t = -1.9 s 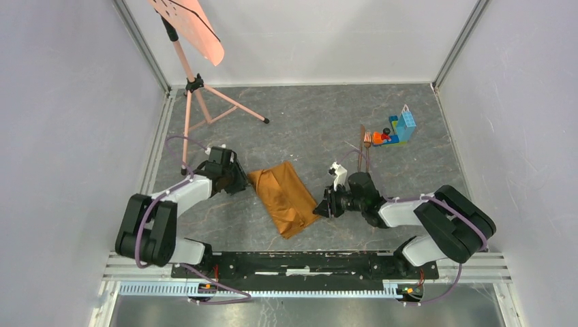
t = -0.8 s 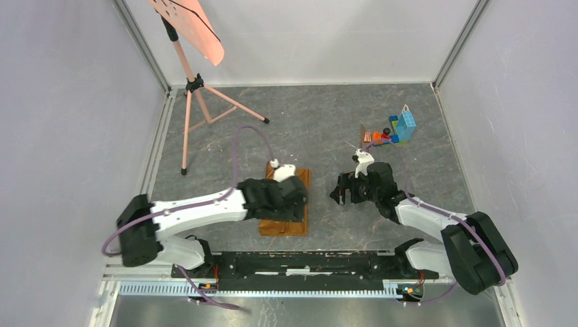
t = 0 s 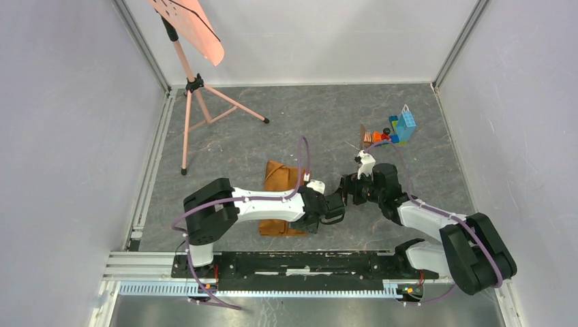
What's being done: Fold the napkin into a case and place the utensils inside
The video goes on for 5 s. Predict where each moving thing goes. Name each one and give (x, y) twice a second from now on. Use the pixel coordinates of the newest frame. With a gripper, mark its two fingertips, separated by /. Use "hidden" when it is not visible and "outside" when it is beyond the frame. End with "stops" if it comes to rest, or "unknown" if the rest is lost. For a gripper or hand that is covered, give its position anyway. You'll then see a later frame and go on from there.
robot's left gripper: (297, 226)/(307, 228) (301, 227)/(301, 227) (299, 226)/(299, 226) (299, 226)/(299, 226) (299, 227)/(299, 227) (300, 227)/(300, 227) (301, 222)/(314, 223) (288, 180)/(288, 180) (285, 181)/(285, 181) (284, 181)/(285, 181) (269, 177)/(279, 174)
robot's right gripper: (330, 197)/(346, 191) (322, 199)/(336, 193) (305, 200)/(317, 198) (302, 197)/(311, 199) (303, 190)/(308, 192) (302, 184)/(305, 186) (303, 183)/(303, 183) (303, 183)/(303, 183) (297, 183)/(297, 183) (290, 182)/(290, 182) (292, 180)/(292, 180)

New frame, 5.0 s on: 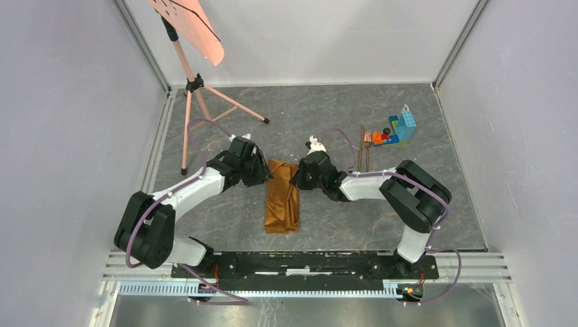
robot's left gripper: (265, 181)/(273, 178) (269, 189)/(269, 189) (268, 190)/(268, 190) (268, 191)/(268, 191) (261, 197)/(266, 195) (266, 199)/(266, 199) (261, 199)/(268, 197) (256, 198)/(268, 194) (255, 197)/(272, 192) (256, 199)/(272, 192) (254, 195)/(268, 186)
robot's right gripper: (292, 180)/(292, 180) (288, 180)/(288, 180) (284, 178)/(284, 178) (271, 184)/(271, 184) (269, 183)/(269, 183) (265, 179)/(265, 179) stops

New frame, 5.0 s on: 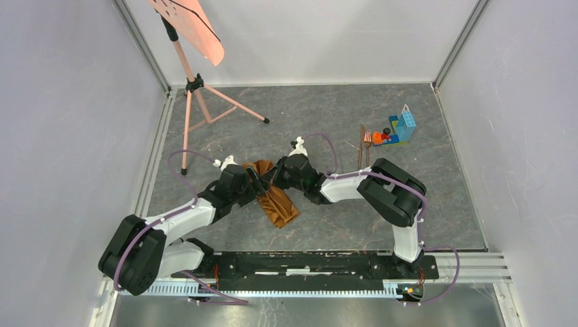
robot's left gripper: (254, 194)/(268, 186) (260, 192)/(263, 191) (264, 196)/(267, 194) (268, 197)/(270, 195) (268, 197)/(270, 195) (268, 197)/(270, 195) (256, 204)/(268, 197) (245, 185)/(250, 182) (249, 177)/(252, 175) (259, 168)/(259, 168) (260, 165)/(262, 164)
robot's right gripper: (262, 177)/(262, 177) (261, 183)/(270, 185) (270, 202)/(274, 197) (283, 219)/(289, 210) (268, 173)/(279, 167) (268, 174)/(277, 170) (270, 170)/(270, 170) (265, 166)/(265, 166) (265, 166)/(265, 166) (264, 168)/(264, 168) (269, 162)/(269, 162)

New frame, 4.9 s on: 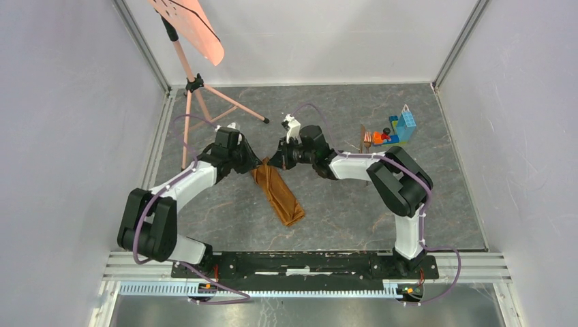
robot's left gripper: (259, 165)/(262, 164) (264, 170)/(264, 170) (269, 161)/(269, 161) (272, 158)/(272, 158) (267, 156)/(273, 152) (259, 161)/(267, 158) (262, 161)/(266, 161) (263, 161)/(263, 161) (263, 161)/(263, 161) stops

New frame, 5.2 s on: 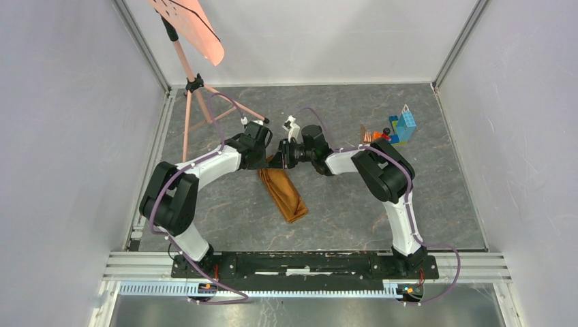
robot's left gripper: (261, 166)/(261, 166) (260, 166)/(260, 166) (260, 168)/(260, 168) (257, 171)/(257, 171) (260, 171)/(260, 171) (263, 172)/(263, 172) (256, 172)/(264, 170) (258, 173)/(259, 173) (256, 177)/(260, 175) (262, 189)/(264, 188) (270, 193)/(271, 193)
robot's right gripper: (267, 166)/(269, 165) (259, 166)/(259, 166) (267, 165)/(267, 165) (258, 172)/(258, 172) (266, 170)/(267, 170) (263, 176)/(263, 176) (264, 173)/(265, 173) (264, 173)/(265, 173) (265, 173)/(266, 173) (284, 181)/(286, 179) (281, 187)/(284, 185)

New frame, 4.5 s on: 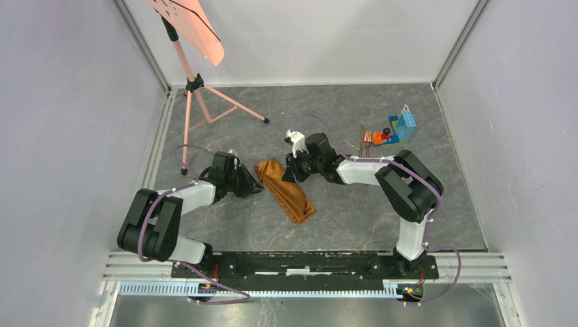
orange-brown cloth napkin: (285, 191) (284, 192) (283, 193) (282, 193) (281, 193) (280, 193) (278, 193) (275, 195) (268, 202) (283, 200) (299, 199)
robot's left gripper: (261, 189)/(263, 188) (271, 193)/(272, 192) (253, 203)/(259, 199) (241, 204)/(249, 199) (241, 204)/(248, 199) (240, 204)/(248, 199) (240, 203)/(248, 198) (238, 202)/(246, 197) (234, 196)/(241, 191) (243, 195)/(249, 191) (259, 186)/(265, 183)
robot's right gripper: (283, 179)/(285, 177) (281, 187)/(283, 185) (284, 207)/(293, 189) (285, 207)/(293, 190) (282, 208)/(291, 193) (276, 205)/(286, 190) (277, 206)/(285, 196) (277, 202)/(277, 202) (270, 206)/(270, 206) (286, 198)/(286, 198) (311, 198)/(312, 200)

